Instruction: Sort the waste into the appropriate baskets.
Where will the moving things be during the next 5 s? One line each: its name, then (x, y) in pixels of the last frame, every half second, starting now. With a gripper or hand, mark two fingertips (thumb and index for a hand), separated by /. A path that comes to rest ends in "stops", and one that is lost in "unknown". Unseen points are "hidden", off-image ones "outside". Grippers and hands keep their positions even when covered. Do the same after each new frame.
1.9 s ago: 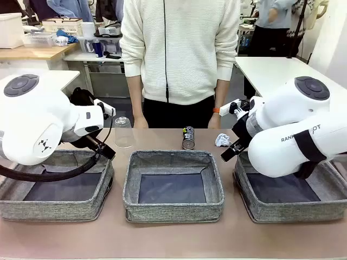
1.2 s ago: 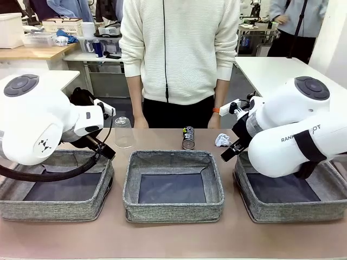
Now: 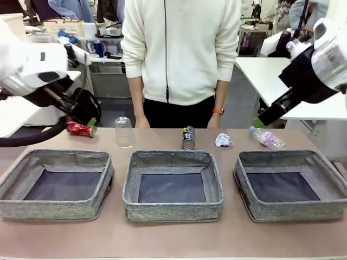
hand on the right: (208, 133)/(213, 141) (208, 133)/(212, 141) (207, 133)/(212, 141) (207, 133)/(211, 141) (208, 124)/(210, 131) (206, 108)/(217, 122) (204, 106)/(220, 122) (205, 105)/(221, 121) stops
robot's left gripper: (92, 124)/(72, 110) (97, 132)/(80, 123) (30, 110)/(44, 118) (0, 96)/(27, 112) (2, 100)/(26, 115) stops
robot's right gripper: (278, 106)/(255, 122) (276, 108)/(255, 116) (292, 98)/(297, 79) (315, 94)/(336, 65) (312, 93)/(330, 65) (312, 94)/(330, 65) (312, 94)/(330, 66) (313, 94)/(331, 66) (284, 99)/(269, 90) (287, 104)/(264, 107) (271, 114)/(250, 120)

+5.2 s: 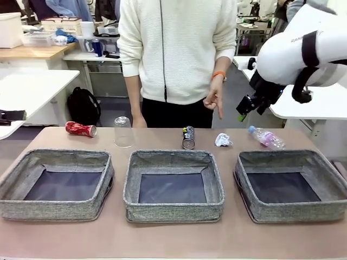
crumpled white paper: (223, 140) (223, 140) (223, 140) (223, 140) (224, 140) (223, 139) (222, 138) (233, 129) (253, 122) (260, 123) (227, 117)
hand on the left: (146, 133)/(141, 140) (146, 133)/(141, 140) (146, 133)/(141, 140) (146, 133)/(141, 141) (146, 133)/(141, 141) (146, 133)/(142, 141) (146, 133)/(142, 141) (146, 133)/(141, 141) (139, 132)/(134, 140) (128, 131)/(123, 139) (125, 131)/(120, 138)
hand on the right: (205, 103)/(221, 119) (205, 102)/(221, 119) (204, 103)/(219, 119) (203, 104)/(219, 121) (204, 104)/(219, 121) (203, 104)/(218, 121) (203, 104)/(218, 121) (202, 106)/(207, 116) (198, 117)/(198, 123) (194, 132)/(198, 139) (193, 132)/(197, 139)
robot's right gripper: (260, 114)/(241, 119) (247, 122)/(229, 125) (239, 130)/(222, 133) (233, 136)/(216, 138) (228, 138)/(219, 140) (227, 140)/(219, 141) (224, 140)/(223, 140) (227, 136)/(226, 136) (264, 125)/(262, 125) (267, 129)/(264, 129) (231, 121)/(228, 121)

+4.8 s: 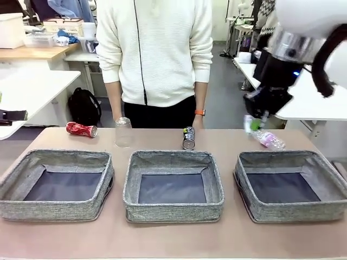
crumpled white paper: (253, 123) (193, 109) (168, 92) (177, 54) (179, 37) (179, 40) (179, 40) (179, 40) (177, 41) (166, 49) (143, 73)
hand on the left: (125, 131)/(120, 139) (127, 131)/(121, 138) (135, 132)/(130, 140) (145, 133)/(140, 141) (145, 133)/(140, 141) (145, 133)/(140, 141) (147, 127)/(144, 134) (146, 104)/(144, 111) (95, 112)/(78, 128) (93, 115)/(76, 132) (91, 118)/(74, 135)
hand on the right: (192, 132)/(196, 140) (194, 132)/(198, 139) (200, 133)/(204, 140) (206, 133)/(210, 141) stops
robot's left gripper: (2, 100)/(26, 115) (2, 100)/(26, 115) (2, 100)/(26, 115) (2, 100)/(26, 115) (2, 100)/(26, 115) (2, 100)/(26, 115) (2, 100)/(26, 115) (2, 100)/(26, 115) (2, 100)/(26, 115) (2, 100)/(26, 115) outside/(1, 144)
robot's right gripper: (255, 127)/(253, 127) (190, 116)/(186, 116) (170, 97)/(167, 97) (180, 56)/(176, 56) (182, 45)/(177, 45) (181, 47)/(177, 47) (181, 47)/(177, 47) (181, 47)/(177, 47) (181, 47)/(177, 47) (181, 47)/(177, 47) (138, 82)/(134, 82)

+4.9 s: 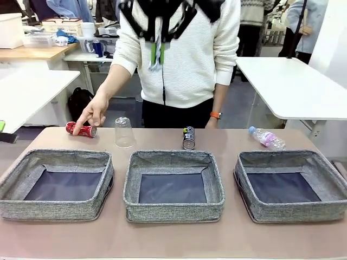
crumpled white paper: (157, 55) (87, 145) (82, 154) (75, 162) (76, 193) (53, 200) stops
hand on the left: (91, 118)/(74, 135) (91, 119)/(75, 134) (92, 118)/(76, 133) (93, 118)/(78, 133) (98, 120)/(87, 133) (103, 117)/(94, 128) (117, 118)/(109, 123) (131, 128)/(126, 136) (126, 131)/(121, 139) (128, 132)/(123, 139) (140, 132)/(135, 140)
hand on the right: (205, 133)/(209, 141) (205, 134)/(209, 141) (205, 133)/(209, 141) (204, 133)/(208, 141) (204, 133)/(208, 141) (204, 133)/(208, 141) (201, 133)/(204, 141) (194, 132)/(197, 140) (191, 132)/(195, 140) (193, 132)/(197, 140) (200, 132)/(203, 140)
robot's left gripper: (2, 130)/(13, 140) outside outside outside outside outside outside outside outside outside/(27, 162) (35, 137)/(57, 158)
robot's right gripper: (153, 66)/(149, 65) (86, 150)/(83, 150) (83, 157)/(80, 158) (82, 163)/(68, 164) (83, 159)/(62, 161) (92, 151)/(58, 153) (145, 142)/(108, 143) (162, 149)/(125, 149) (191, 140)/(160, 126) (227, 152)/(211, 134) (262, 132)/(261, 104)

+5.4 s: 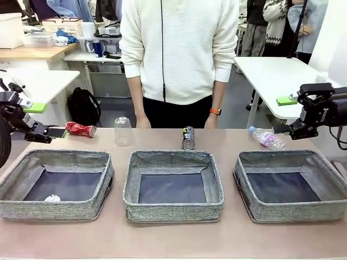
hand on the left: (150, 133)/(145, 140) (148, 133)/(144, 140) (147, 133)/(142, 140) (134, 123)/(125, 131) (109, 105)/(92, 113) (109, 106)/(91, 116) (110, 107)/(92, 117) stops
robot's left gripper: (47, 111)/(65, 133) (48, 110)/(65, 132) (47, 110)/(65, 132) (47, 110)/(65, 132) (47, 110)/(65, 132) (47, 110)/(65, 132) (57, 113)/(65, 129) (67, 112)/(62, 107) (63, 117)/(60, 102) stops

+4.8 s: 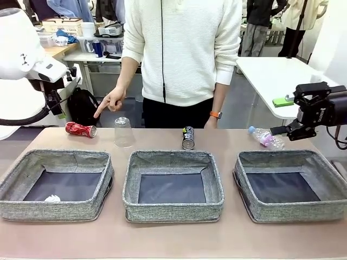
dented red soda can: (81, 129) (81, 129) (81, 129) (81, 129) (81, 129) (81, 130) (80, 129) (77, 126) (57, 114) (58, 118) (61, 118)
hand on the left: (112, 107)/(94, 118) (112, 107)/(95, 118) (113, 108)/(95, 118) (113, 108)/(95, 118) (113, 108)/(95, 118) (113, 108)/(95, 118) (113, 108)/(96, 119) (114, 109)/(97, 119) (127, 119)/(119, 123) (129, 130)/(124, 138) (125, 131)/(120, 139)
hand on the right: (204, 133)/(208, 141) (204, 133)/(208, 141) (204, 133)/(208, 141) (204, 133)/(208, 141) (204, 133)/(208, 141) (204, 133)/(208, 141) (204, 133)/(207, 141) (203, 133)/(207, 141) (200, 133)/(204, 141) (191, 133)/(195, 140) (189, 132)/(192, 140)
robot's left gripper: (63, 117)/(60, 102) (64, 118)/(64, 102) (72, 118)/(76, 105) (72, 128)/(79, 116) (74, 137)/(81, 126) (78, 133)/(80, 131) (79, 132)/(79, 132) (76, 133)/(79, 129) (55, 120)/(59, 116) (59, 125)/(60, 119) (61, 125)/(62, 119)

